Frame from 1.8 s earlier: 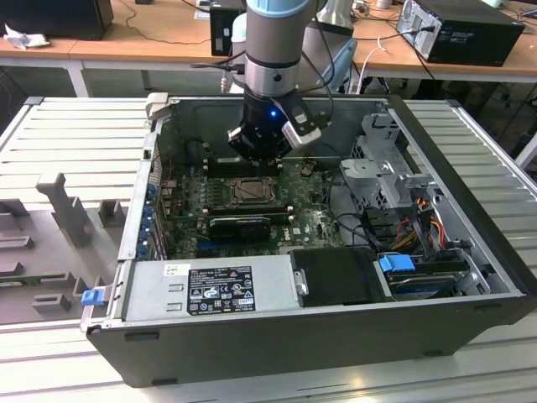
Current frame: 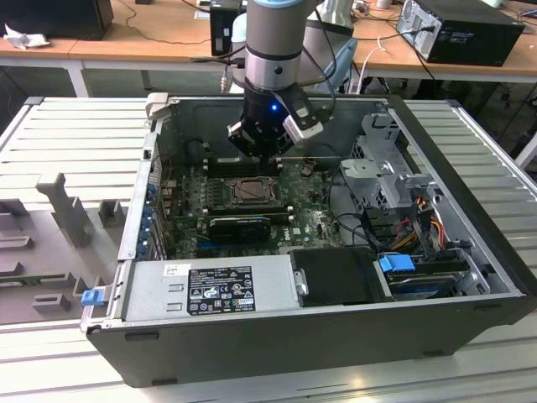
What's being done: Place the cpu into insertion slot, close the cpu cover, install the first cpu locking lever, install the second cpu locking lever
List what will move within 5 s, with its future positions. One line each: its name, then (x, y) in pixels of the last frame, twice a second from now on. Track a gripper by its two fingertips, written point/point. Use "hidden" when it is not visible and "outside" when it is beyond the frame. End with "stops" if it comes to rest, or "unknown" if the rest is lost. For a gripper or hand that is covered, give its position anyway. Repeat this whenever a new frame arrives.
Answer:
gripper: (263, 172)/(262, 172) (263, 176)/(263, 176) (264, 179)/(263, 179) (264, 182)/(264, 182) (264, 187)/(264, 187) (263, 192)/(263, 192) (261, 195)/(260, 195) (253, 196)/(253, 196) (249, 197)/(249, 197) (243, 200)/(243, 201) (238, 200)/(238, 200)

